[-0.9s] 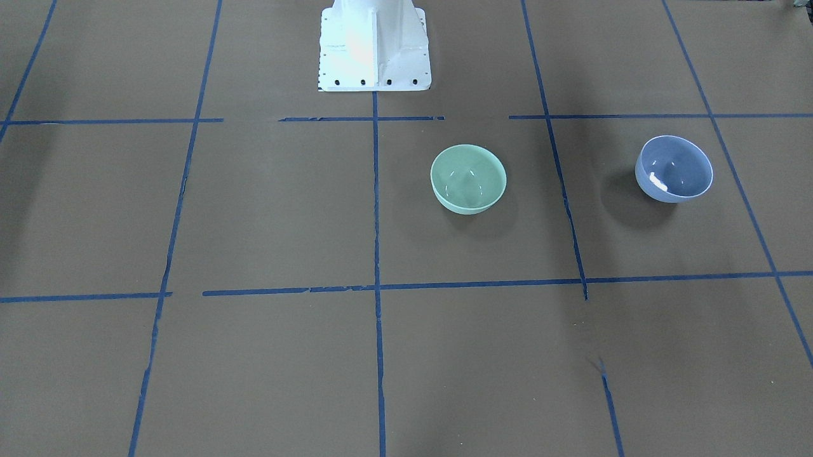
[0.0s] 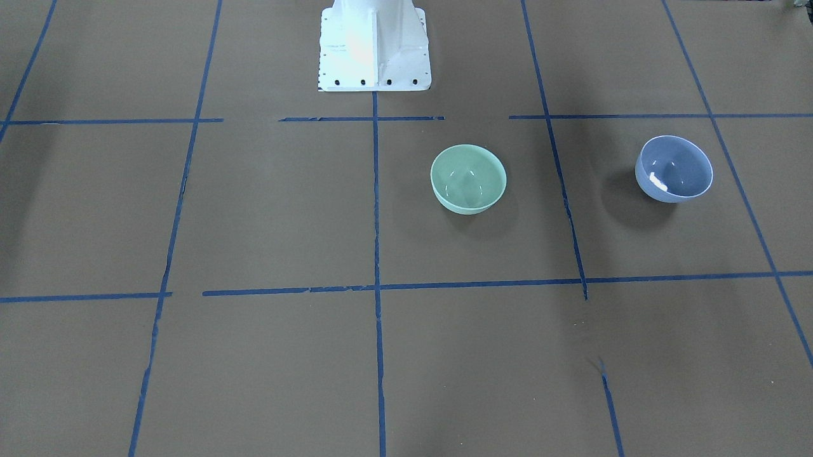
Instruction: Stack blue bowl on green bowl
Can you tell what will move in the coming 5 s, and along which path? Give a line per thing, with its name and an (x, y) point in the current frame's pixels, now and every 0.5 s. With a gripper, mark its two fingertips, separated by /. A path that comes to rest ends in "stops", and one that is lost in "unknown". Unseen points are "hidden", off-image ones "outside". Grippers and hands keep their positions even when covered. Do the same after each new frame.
blue bowl: (673, 169) (673, 169) (673, 169) (673, 169) (672, 169) (671, 169) (611, 164) (540, 159) (470, 154) (471, 166) (472, 179)
black gripper: outside outside (731, 173)/(775, 176) (706, 175)/(742, 177) (698, 173)/(722, 175) (703, 169)/(712, 170) (643, 162)/(649, 162) (572, 153)/(578, 153) (502, 145)/(507, 145) (502, 158)/(508, 157) (503, 170)/(509, 169)

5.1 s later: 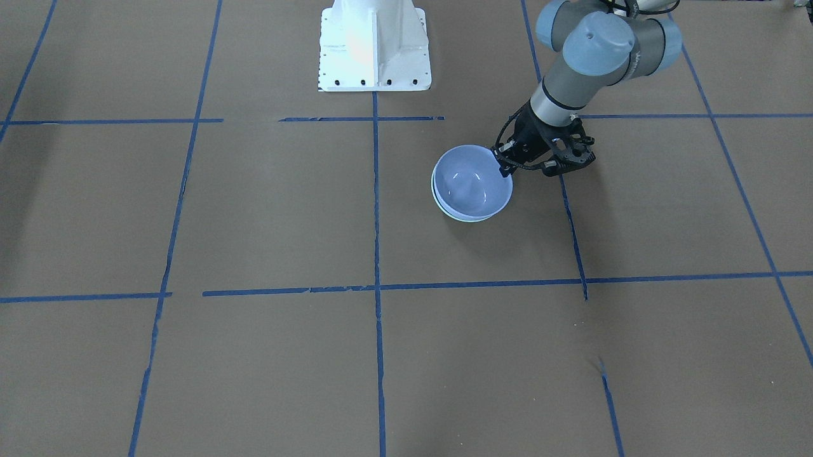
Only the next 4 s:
black gripper: (503, 174)/(509, 173) (499, 170)/(511, 168) (495, 166)/(512, 164) (575, 162)/(608, 165) (655, 157)/(703, 167) outside outside outside outside

